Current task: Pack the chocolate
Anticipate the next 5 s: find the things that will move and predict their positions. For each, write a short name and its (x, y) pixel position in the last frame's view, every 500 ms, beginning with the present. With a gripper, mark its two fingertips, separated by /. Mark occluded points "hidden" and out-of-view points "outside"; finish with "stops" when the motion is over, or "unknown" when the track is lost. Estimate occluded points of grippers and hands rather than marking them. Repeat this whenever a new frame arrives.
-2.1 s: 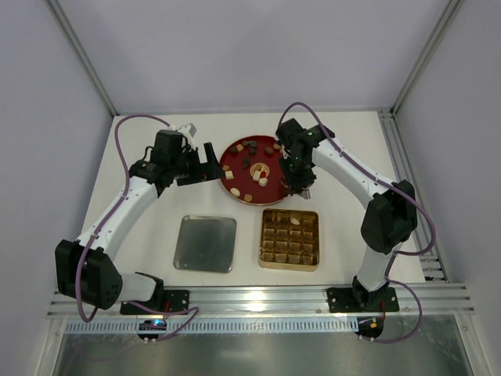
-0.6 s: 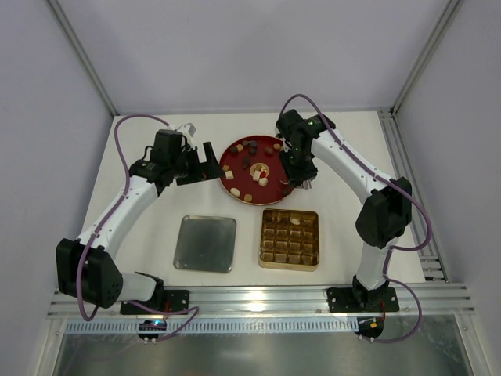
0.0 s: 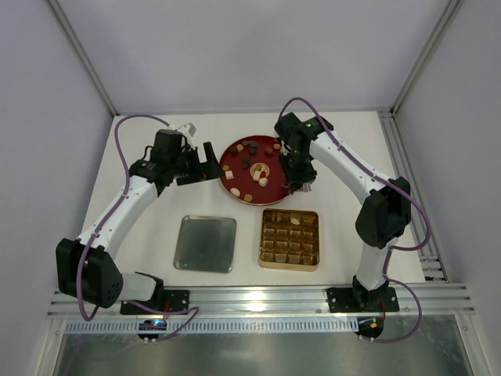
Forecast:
metal tongs: (297, 183) (294, 182) (290, 179) (289, 180) (289, 181) (289, 180) (290, 177) (296, 178) (309, 190) (313, 210) (318, 222)
dark chocolate piece: (280, 179) (280, 179) (280, 179) (280, 179) (280, 179) (280, 179) (280, 176) (282, 174) (290, 182) (294, 201) (299, 213)
robot's right gripper: (293, 193)/(301, 190) (291, 191)/(298, 189) (285, 186)/(293, 184) (286, 188)/(294, 186) (286, 188)/(292, 186) (286, 187)/(292, 185) (287, 184)/(292, 182) (293, 181)/(299, 180) (307, 195)/(314, 194) (311, 215)/(318, 213) (316, 227)/(323, 226)

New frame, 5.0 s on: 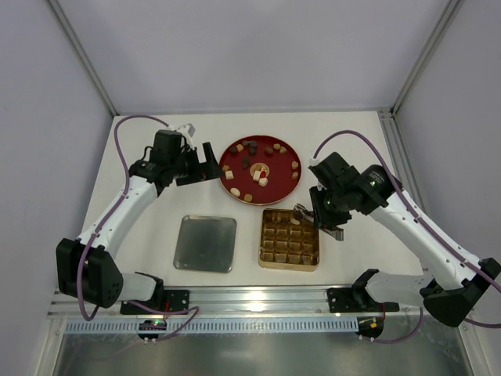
metal tongs: (319, 222) (321, 228) (319, 227) (316, 223) (313, 217) (302, 195) (284, 178) (276, 176) (275, 178) (275, 181) (276, 182)
robot's right gripper: (316, 227)/(323, 226) (318, 234)/(325, 233) (314, 232)/(321, 231) (311, 230)/(319, 228) (309, 226)/(319, 224) (299, 196)/(310, 194) (274, 179)/(284, 176) (273, 180)/(283, 178) (272, 184)/(282, 180) (272, 187)/(282, 184) (274, 188)/(284, 185)

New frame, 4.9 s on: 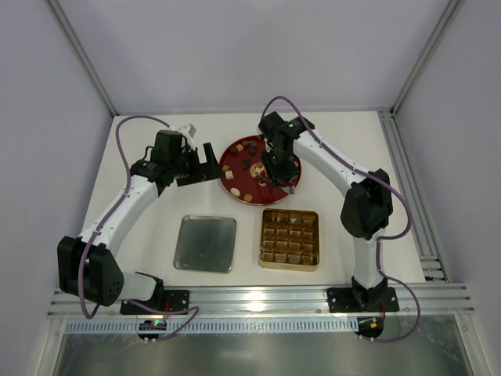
metal tongs: (276, 183) (276, 180) (276, 180) (275, 180) (275, 179) (275, 178) (276, 178) (277, 177) (279, 177) (280, 176) (285, 176)
robot's right gripper: (274, 188)/(284, 185) (274, 186)/(284, 183) (274, 186)/(284, 183) (274, 187)/(284, 184) (274, 188)/(282, 185) (273, 183)/(280, 180) (275, 182)/(283, 180) (276, 181)/(283, 179) (278, 181)/(286, 179) (279, 182)/(286, 180) (283, 180)/(291, 178)

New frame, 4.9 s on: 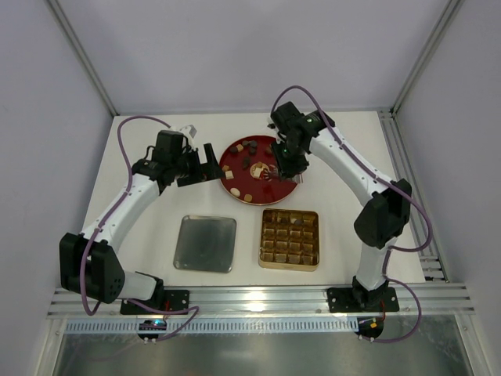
metal tongs: (283, 175) (295, 184) (314, 205) (325, 220) (329, 225) (330, 226) (329, 226) (317, 200) (303, 173) stops
round white chocolate: (267, 174) (277, 181) (294, 198) (306, 212) (310, 217) (310, 219) stops
robot's right gripper: (282, 180)/(289, 178) (293, 187)/(301, 185) (313, 210)/(321, 208) (325, 227)/(333, 226) (327, 230)/(336, 229) (326, 231)/(337, 230) (326, 231)/(337, 230) (313, 201)/(324, 200) (297, 178)/(308, 176) stops

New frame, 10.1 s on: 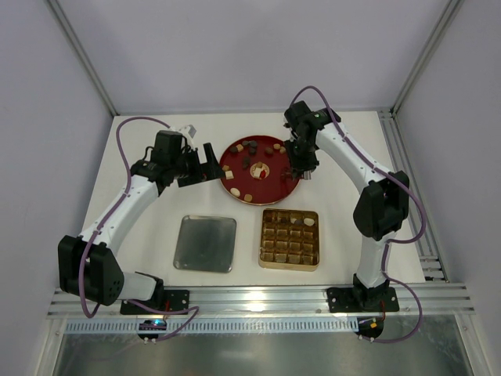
metal tongs: (296, 174) (299, 174) (302, 180) (297, 197) (296, 223) (292, 231) (291, 233) (291, 234) (292, 191) (284, 167) (276, 166)
caramel-coloured chocolate: (287, 174) (286, 171) (285, 175) (277, 188) (274, 212) (271, 221) (269, 224) (269, 229) stops
robot's right gripper: (294, 179)/(300, 178) (297, 177)/(303, 176) (298, 183)/(305, 182) (294, 201)/(301, 200) (294, 228)/(300, 227) (290, 236)/(296, 234) (289, 237)/(295, 235) (287, 238)/(297, 235) (288, 197)/(300, 195) (279, 171)/(288, 169) (272, 171)/(281, 170)

